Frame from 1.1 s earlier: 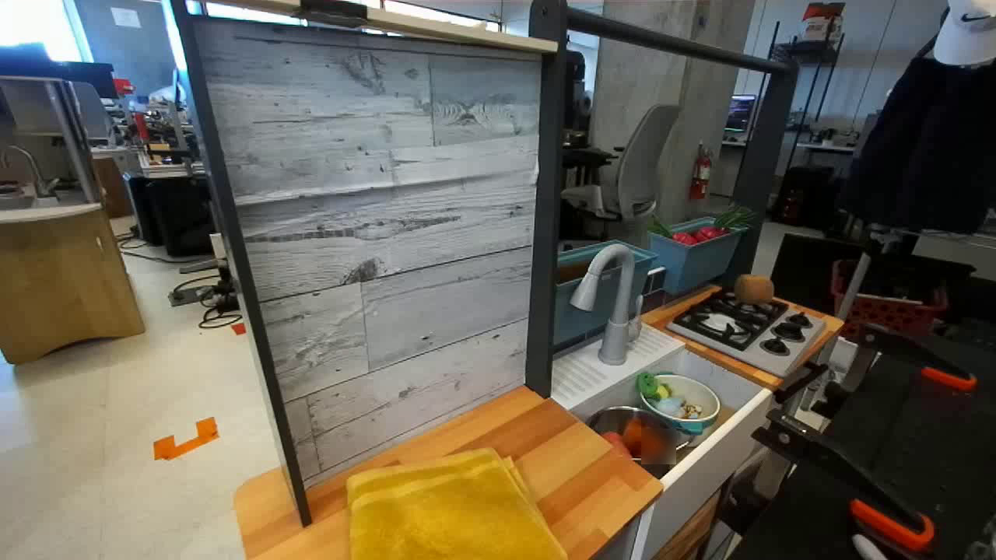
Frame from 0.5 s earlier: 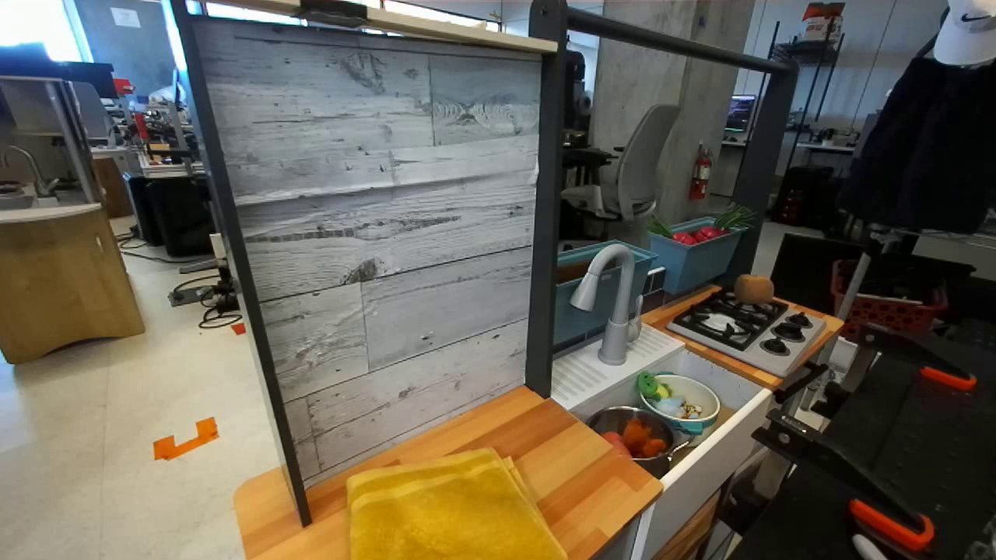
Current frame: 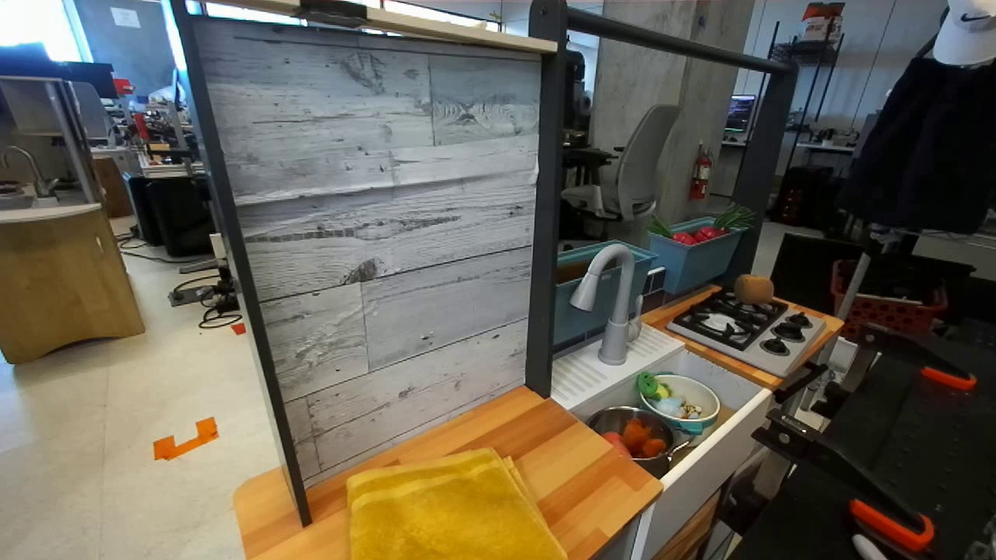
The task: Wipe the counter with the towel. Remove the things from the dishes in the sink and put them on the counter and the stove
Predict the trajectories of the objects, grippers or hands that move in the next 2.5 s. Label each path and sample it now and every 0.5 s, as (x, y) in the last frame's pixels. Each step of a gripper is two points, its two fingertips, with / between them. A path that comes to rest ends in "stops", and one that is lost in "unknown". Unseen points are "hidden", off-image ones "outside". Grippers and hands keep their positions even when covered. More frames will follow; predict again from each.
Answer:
gripper: outside (768, 85)/(721, 99) (759, 150)/(718, 172) (721, 198)/(688, 220) (638, 306)/(613, 351) (530, 362)/(488, 415)

